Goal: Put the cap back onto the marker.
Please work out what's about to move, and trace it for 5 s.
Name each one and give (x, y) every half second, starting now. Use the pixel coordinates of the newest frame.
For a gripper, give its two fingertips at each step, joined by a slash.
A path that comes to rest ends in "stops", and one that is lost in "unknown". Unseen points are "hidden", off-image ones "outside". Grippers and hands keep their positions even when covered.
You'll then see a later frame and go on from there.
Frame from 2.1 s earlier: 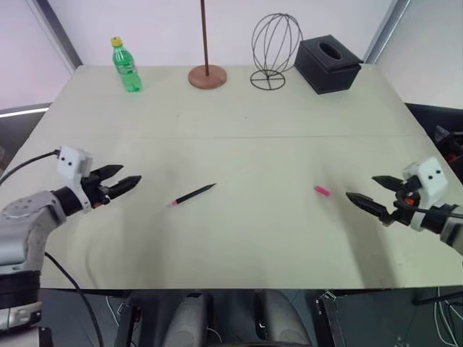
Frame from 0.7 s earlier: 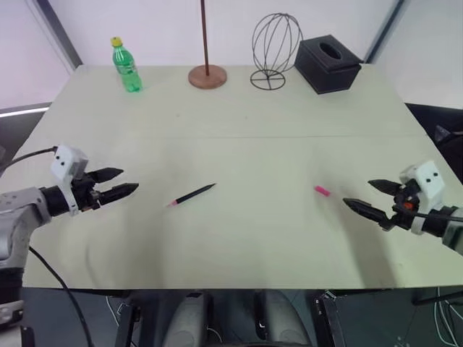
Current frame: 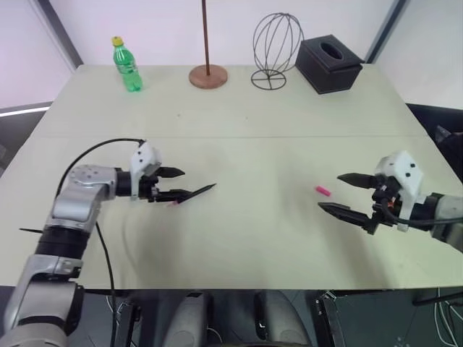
black marker with pink end: (192, 194) (192, 194) (192, 194) (194, 185) (193, 163) (194, 160) (192, 162) (191, 164) (201, 160) (219, 155) (233, 155)
pink marker cap: (323, 191) (323, 191) (323, 191) (323, 191) (323, 191) (323, 191) (323, 191) (322, 190) (307, 178) (285, 164) (277, 167)
left gripper: (185, 173)/(194, 193) (196, 177)/(203, 197) (201, 180)/(209, 200) (207, 181)/(209, 185) (206, 159)/(208, 163) (207, 158)/(208, 163) (205, 161)/(206, 166) (204, 163)/(204, 167) (214, 159)/(215, 164) (233, 154)/(233, 159) (246, 154)/(246, 160)
right gripper: (336, 177)/(318, 203) (339, 177)/(318, 202) (340, 178)/(318, 202) (341, 175)/(319, 199) (349, 167)/(327, 190) (335, 181)/(319, 202) (328, 184)/(313, 203) (325, 187)/(317, 197) (308, 178)/(306, 183) (287, 163)/(285, 169) (279, 165)/(277, 172)

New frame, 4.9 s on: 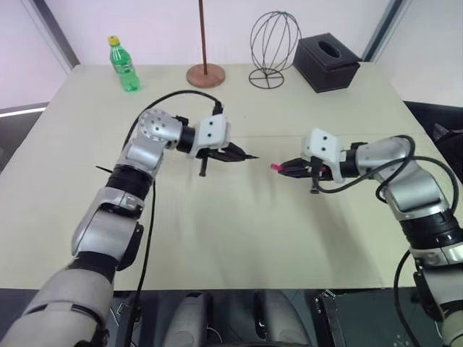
black marker with pink end: (232, 154) (238, 157) (238, 160) (241, 163) (245, 166) (245, 169) (242, 173) (239, 176) (237, 177) (239, 170) (250, 161)
pink marker cap: (279, 168) (273, 166) (271, 166) (272, 167) (271, 170) (268, 173) (263, 176) (259, 180) (257, 181) (259, 174) (271, 165)
left gripper: (245, 153)/(245, 159) (251, 156)/(251, 162) (252, 160)/(251, 166) (254, 162)/(254, 167) (256, 165)/(256, 170) (255, 168)/(255, 173) (252, 171)/(251, 177) (249, 175)/(249, 180) (248, 176)/(247, 181) (250, 169)/(250, 174) (263, 160)/(261, 166)
right gripper: (280, 166)/(278, 172) (275, 164)/(273, 171) (273, 163)/(272, 170) (273, 165)/(271, 171) (271, 168)/(270, 174) (269, 171)/(267, 177) (265, 174)/(263, 180) (261, 178)/(259, 184) (259, 179)/(257, 185) (261, 171)/(259, 177) (260, 158)/(255, 181)

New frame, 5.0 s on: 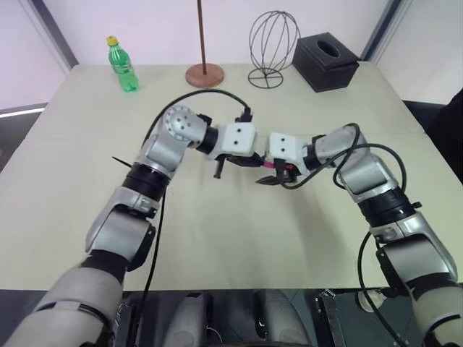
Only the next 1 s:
black marker with pink end: (250, 161) (201, 163) (141, 166)
pink marker cap: (271, 165) (219, 160) (157, 153)
left gripper: (263, 160)/(261, 166) (210, 157)/(213, 163) (146, 153)/(156, 160)
right gripper: (260, 158)/(255, 181) (294, 159)/(285, 178) (338, 160)/(323, 174)

